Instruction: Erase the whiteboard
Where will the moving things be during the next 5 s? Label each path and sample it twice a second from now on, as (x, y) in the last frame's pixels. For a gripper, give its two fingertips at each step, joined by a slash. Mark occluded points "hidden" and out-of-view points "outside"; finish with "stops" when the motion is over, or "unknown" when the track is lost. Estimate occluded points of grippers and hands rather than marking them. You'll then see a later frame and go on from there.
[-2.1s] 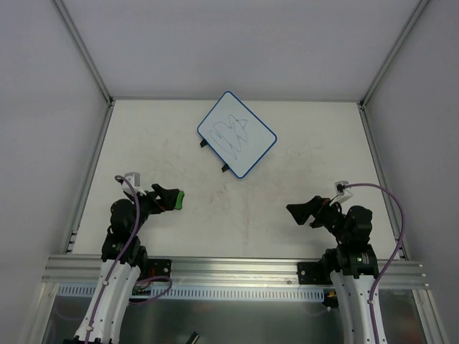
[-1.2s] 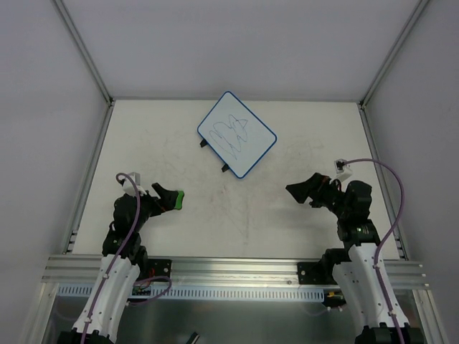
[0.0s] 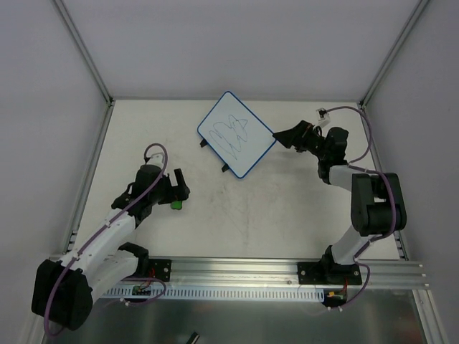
green eraser: (178, 200) (178, 200) (178, 200) (178, 200) (178, 200) (178, 200) (178, 200) (177, 200) (177, 200) (177, 200) (186, 173)
left gripper: (189, 192)/(172, 200) (186, 197)/(169, 199) (186, 197)/(169, 199) (186, 196)/(169, 198) (187, 196)/(169, 197) (185, 196)/(168, 196) (185, 198)/(169, 198) (184, 199)/(169, 199) (184, 199)/(169, 199) (182, 198)/(171, 198) (190, 172)/(180, 172)
right gripper: (273, 135)/(288, 148) (268, 136)/(283, 148) (265, 138)/(280, 149) (263, 142)/(275, 150) (263, 143)/(265, 145) stops

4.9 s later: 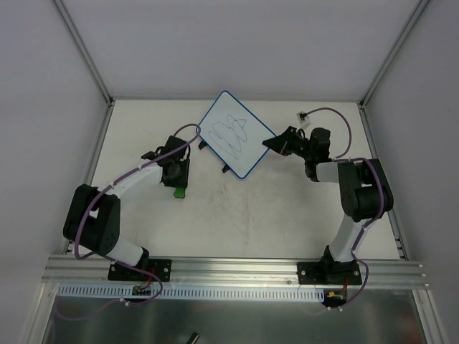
green eraser: (181, 188) (198, 134) (209, 108) (218, 105) (219, 105) (230, 108) (241, 113) (242, 115) (211, 115) (207, 116) (232, 119)
left gripper: (186, 187)/(175, 187) (202, 133)/(193, 134) (213, 106)/(203, 109) (222, 103)/(212, 107) (223, 103)/(214, 107) (234, 108)/(224, 110) (245, 114)/(235, 113) (245, 116)/(236, 115) (214, 114)/(205, 117) (211, 115)/(202, 118) (235, 119)/(226, 120)

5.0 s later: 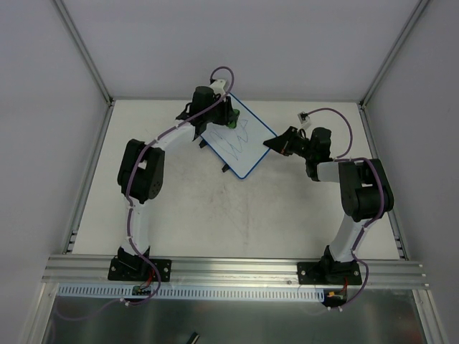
green eraser: (233, 119) (247, 123) (242, 123) (220, 124) (209, 126) (212, 125) (243, 127) (260, 133) (258, 132) (239, 129) (217, 131)
left gripper: (237, 120)/(227, 120) (250, 124)/(241, 123) (245, 124)/(236, 123) (223, 124)/(214, 125) (212, 125)/(203, 128) (216, 124)/(207, 128) (246, 128)/(237, 128) (263, 136)/(255, 133) (261, 135)/(252, 132) (242, 130)/(233, 129) (220, 130)/(212, 134)

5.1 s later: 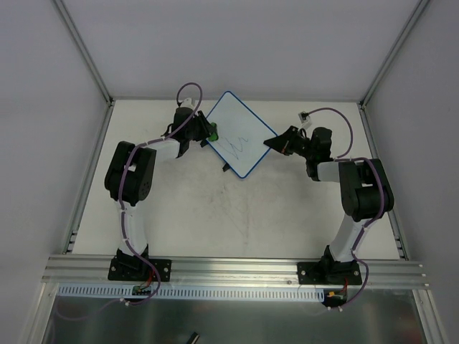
green eraser: (212, 132) (214, 132) (228, 135) (244, 140) (254, 143) (247, 143) (224, 142) (217, 142) (223, 142) (237, 144) (249, 149)
left gripper: (216, 130)/(207, 135) (218, 130)/(209, 135) (232, 135)/(223, 137) (247, 141)/(238, 140) (257, 146)/(249, 143) (250, 144)/(241, 143) (226, 140)/(218, 144) (220, 139)/(212, 145) (226, 140)/(218, 145) (241, 144)/(231, 145) (252, 150)/(243, 149)

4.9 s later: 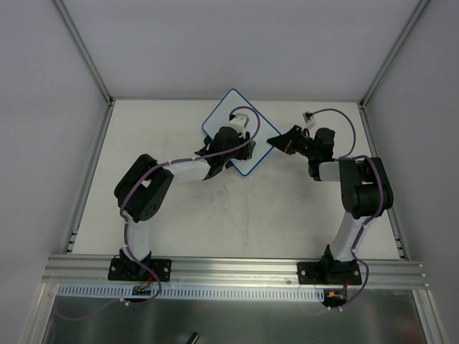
green eraser: (249, 149) (248, 149) (244, 148) (237, 151) (236, 152) (245, 154) (247, 165) (209, 168) (189, 195) (186, 203) (186, 204)
left gripper: (252, 150)/(243, 149) (252, 150)/(242, 149) (247, 146)/(238, 150) (240, 149)/(232, 154) (239, 150)/(231, 155) (249, 155)/(240, 155) (251, 167)/(241, 165) (213, 169)/(203, 169) (194, 195)/(183, 195) (193, 202)/(179, 202) (196, 203)/(177, 203)

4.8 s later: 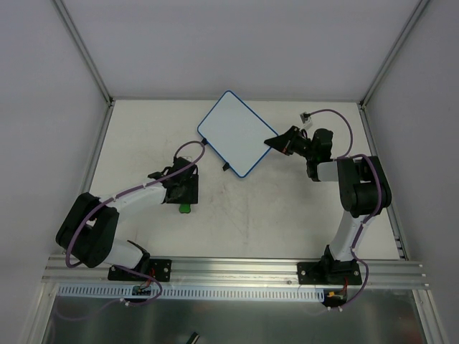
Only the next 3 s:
left gripper: (196, 203)/(177, 203) (197, 203)/(177, 203) (197, 203)/(177, 203) (195, 200)/(176, 202) (189, 198)/(176, 204) (187, 196)/(179, 207) (187, 193)/(181, 209)
right gripper: (264, 142)/(266, 144) (262, 140)/(272, 147) (262, 138)/(278, 149) (271, 137)/(287, 151) (285, 151)/(298, 169) (294, 182)/(304, 201) (294, 192)/(303, 210)

